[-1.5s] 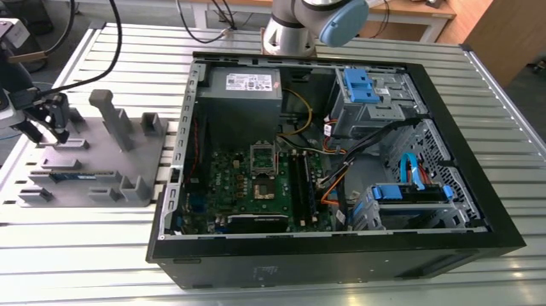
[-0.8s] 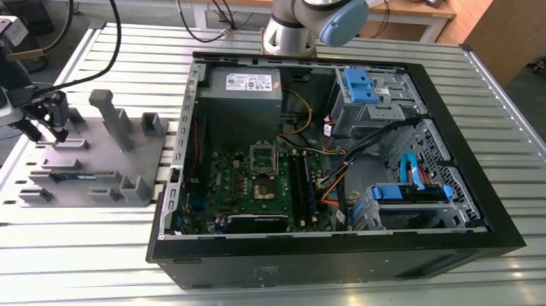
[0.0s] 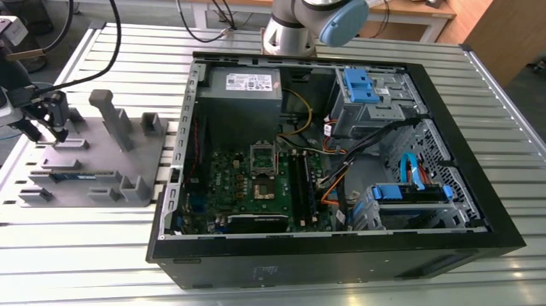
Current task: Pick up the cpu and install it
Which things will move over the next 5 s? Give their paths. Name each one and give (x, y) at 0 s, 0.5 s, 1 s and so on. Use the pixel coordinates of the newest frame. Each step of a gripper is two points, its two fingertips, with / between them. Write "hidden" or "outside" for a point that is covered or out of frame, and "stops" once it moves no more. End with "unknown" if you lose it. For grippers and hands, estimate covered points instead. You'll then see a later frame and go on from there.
square silver CPU chip: (48, 137) (46, 136) (45, 134) (43, 133) (43, 133) (43, 133) (42, 132) (40, 130) (39, 128) stops
gripper: (66, 147)/(44, 148) (66, 147)/(44, 148) (64, 145)/(42, 146) (63, 144)/(40, 144) (62, 143)/(39, 143) (61, 143)/(38, 143) (61, 142)/(38, 143) (59, 140)/(36, 141) stops

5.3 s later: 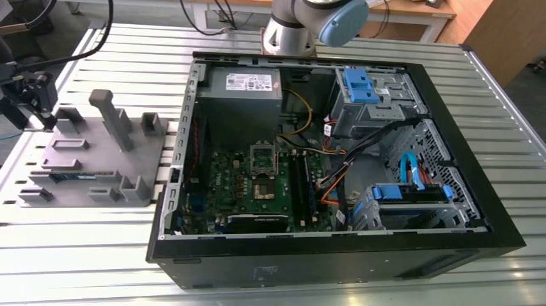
square silver CPU chip: (35, 124) (34, 122) (32, 120) (31, 118) (30, 118) (30, 118) (30, 117) (26, 113) (20, 107) (15, 102) (10, 97)
gripper: (55, 135)/(31, 136) (53, 133)/(29, 134) (51, 131)/(27, 132) (50, 130)/(26, 131) (50, 130)/(26, 130) (50, 130)/(26, 130) (50, 129)/(26, 130) (47, 126)/(22, 127) (42, 121)/(17, 121) (37, 116)/(12, 116) (34, 111)/(8, 112)

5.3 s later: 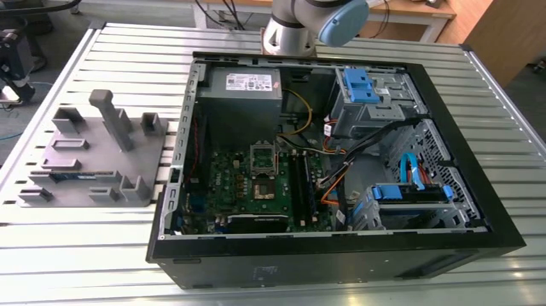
square silver CPU chip: (8, 94) (4, 89) (2, 84) (0, 80) hidden hidden hidden hidden hidden (0, 69) (3, 69)
gripper: (31, 108)/(5, 109) (26, 102)/outside (22, 97)/outside (17, 93)/outside (14, 88)/outside (11, 85)/outside (10, 84)/outside (10, 83)/outside (14, 84)/outside (19, 84)/outside (24, 84)/outside

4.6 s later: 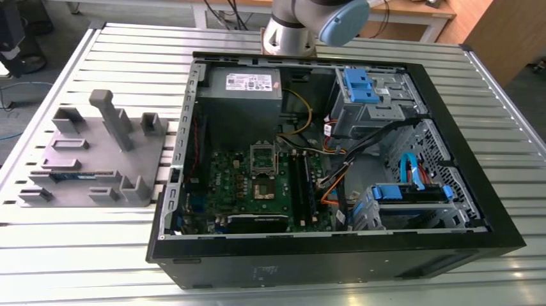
square silver CPU chip: (0, 69) (4, 69) (8, 69) (14, 69) (20, 70) (26, 70) (29, 70) (31, 70) (33, 70) stops
gripper: (20, 84)/outside (25, 84)/outside (31, 84)/(2, 84) (36, 84)/(7, 84) (41, 84)/(12, 84) (46, 84)/(17, 84) (51, 84)/(22, 84) (52, 84)/(24, 84) (53, 84)/(25, 84) stops

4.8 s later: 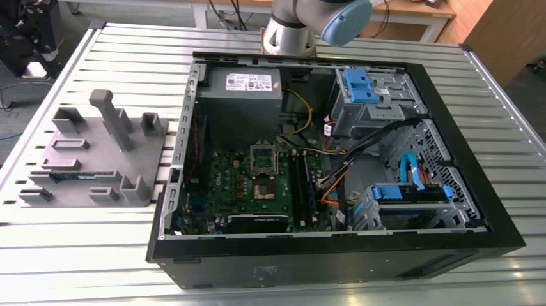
square silver CPU chip: (36, 71) (38, 71) (40, 71) (43, 71) (46, 71) (49, 71) (52, 71) (56, 71) (60, 71) (64, 71) (68, 71)
gripper: (56, 84)/(28, 84) (59, 84)/(30, 84) (61, 84)/(32, 84) (63, 84)/(34, 84) (65, 84)/(37, 84) (68, 84)/(40, 84) (71, 84)/(43, 84) (75, 84)/(47, 84) (79, 84)/(51, 84) (83, 84)/(55, 84) (87, 84)/(59, 84)

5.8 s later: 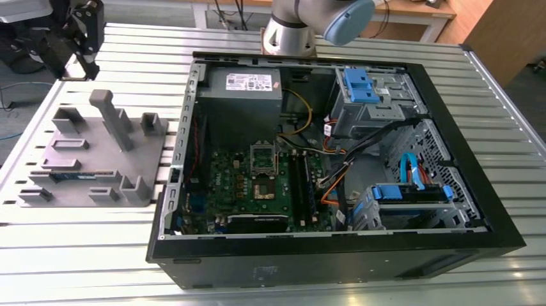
square silver CPU chip: (75, 72) (78, 72) (80, 72) (81, 72) (84, 72) (88, 72) (92, 72) (96, 73) (102, 73) (109, 73) (116, 73)
gripper: (94, 84)/(66, 84) (97, 84)/(69, 84) (98, 84)/(70, 84) (100, 84)/(72, 84) (102, 84)/(74, 84) (105, 84)/(78, 84) (109, 84)/(81, 84) (113, 84)/(85, 84) (118, 84)/(90, 84) (125, 84)/(98, 84) (132, 84)/(105, 84)

